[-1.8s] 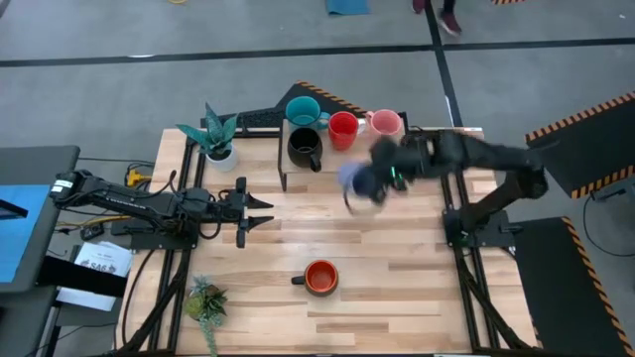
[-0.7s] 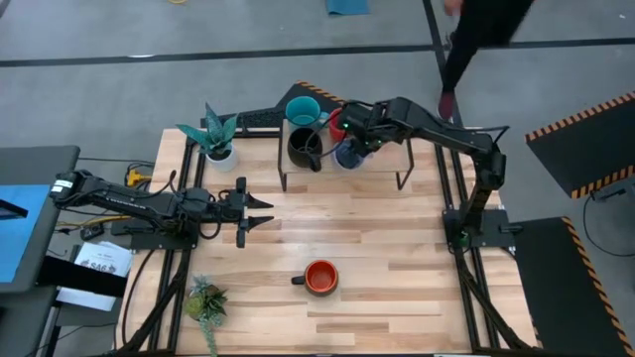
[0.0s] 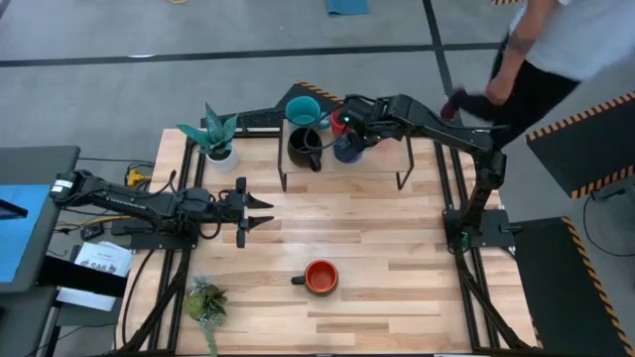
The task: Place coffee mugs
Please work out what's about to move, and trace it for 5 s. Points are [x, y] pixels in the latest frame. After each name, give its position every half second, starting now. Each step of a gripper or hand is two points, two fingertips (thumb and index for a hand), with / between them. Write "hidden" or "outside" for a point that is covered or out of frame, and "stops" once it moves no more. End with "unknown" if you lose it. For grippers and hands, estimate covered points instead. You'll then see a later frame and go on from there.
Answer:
black mug with orange interior: [319, 278] [319, 278] [319, 278] [319, 278] [319, 278] [319, 278] [321, 278] [338, 265] [370, 225] [387, 165] [384, 159]
passerby's hand: [502, 101]/[492, 101] [518, 150]/[507, 148] outside outside outside outside outside outside outside outside outside
robot's right gripper: [352, 143]/[357, 139] [350, 142]/[355, 138] [351, 139]/[357, 135] [361, 155]/[365, 150] [343, 245]/[345, 238] [324, 267]/[324, 259] [322, 264]/[322, 257] [328, 261]/[328, 259] [380, 209]/[381, 208] [403, 150]/[405, 149] [395, 144]/[397, 143]

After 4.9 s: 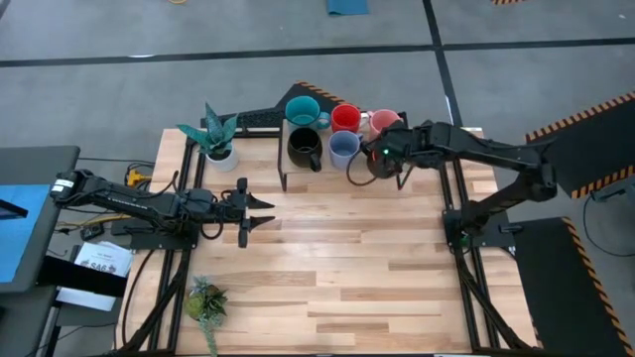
robot's left gripper: [275, 207]/[275, 216] [275, 206]/[275, 216] [275, 206]/[275, 216] [275, 206]/[275, 216] [275, 206]/[275, 216] [273, 208]/[273, 217] [266, 200]/[266, 201] [255, 209]/[255, 209] stops
robot's right gripper: [396, 145]/[398, 144] [394, 141]/[397, 139] [393, 136]/[396, 134] [389, 137]/[396, 132] [393, 131]/[401, 126] [401, 182]/[406, 175] [395, 205]/[397, 200] [398, 203]/[398, 203] [387, 226]/[387, 226] stops

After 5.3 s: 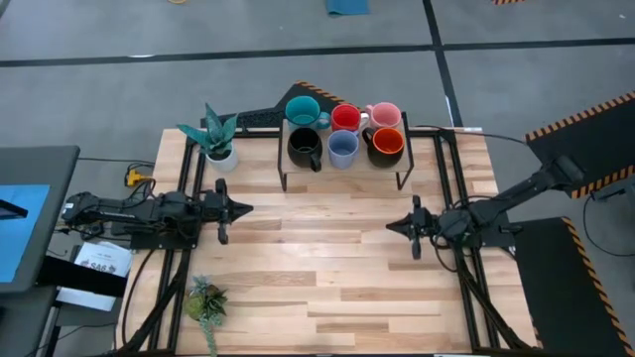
robot's right gripper: [386, 226]/[386, 226] [392, 220]/[392, 220] [392, 217]/[392, 215] [390, 220]/[390, 219] [395, 213]/[396, 212] [400, 210]/[400, 210] [400, 211]/[400, 209] [400, 211]/[400, 210] [400, 205]/[400, 204] [399, 194]/[399, 193] [399, 197]/[399, 195]

